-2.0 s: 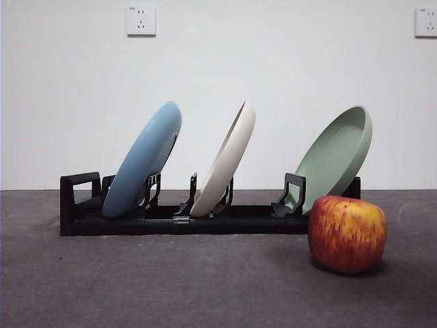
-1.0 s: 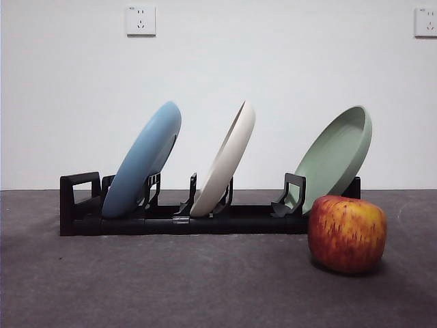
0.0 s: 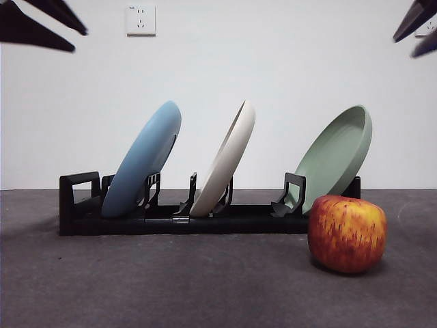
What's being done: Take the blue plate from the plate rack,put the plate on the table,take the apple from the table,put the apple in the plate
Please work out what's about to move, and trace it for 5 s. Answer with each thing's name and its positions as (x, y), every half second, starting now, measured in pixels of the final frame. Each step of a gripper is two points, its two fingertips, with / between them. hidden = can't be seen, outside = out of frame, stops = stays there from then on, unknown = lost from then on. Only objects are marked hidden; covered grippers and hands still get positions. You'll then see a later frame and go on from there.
blue plate: (142, 160) (142, 160) (142, 160) (149, 142) (92, 3) (84, 46) (129, 223) (139, 261) stops
red-yellow apple: (347, 234) (347, 234) (347, 234) (347, 234) (347, 234) (347, 234) (347, 234) (347, 234) (347, 234) (348, 228) (242, 120)
left gripper: (74, 50)/(87, 33) (126, 79)/(155, 59) (156, 112)/(182, 99) (176, 96)/(184, 97) outside outside (182, 294)/(190, 277) (201, 138)/(244, 145) outside outside outside
right gripper: (395, 40)/(412, 56) (388, 37)/(427, 73) (388, 37)/(431, 77) (388, 37)/(432, 77) (397, 48)/(436, 86) (397, 49)/(436, 87) (397, 49)/(436, 87) (384, 46)/(436, 81) (330, 137)/(396, 156) (310, 214)/(379, 214) (207, 119)/(270, 140)

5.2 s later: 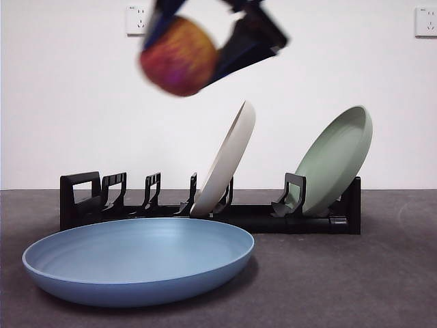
red-yellow apple: (179, 57) (157, 220) (160, 229) stops
right gripper: (143, 50)/(202, 88) (120, 233)/(190, 226) (134, 178)/(208, 185) (147, 100)/(225, 123) outside outside outside outside outside outside outside

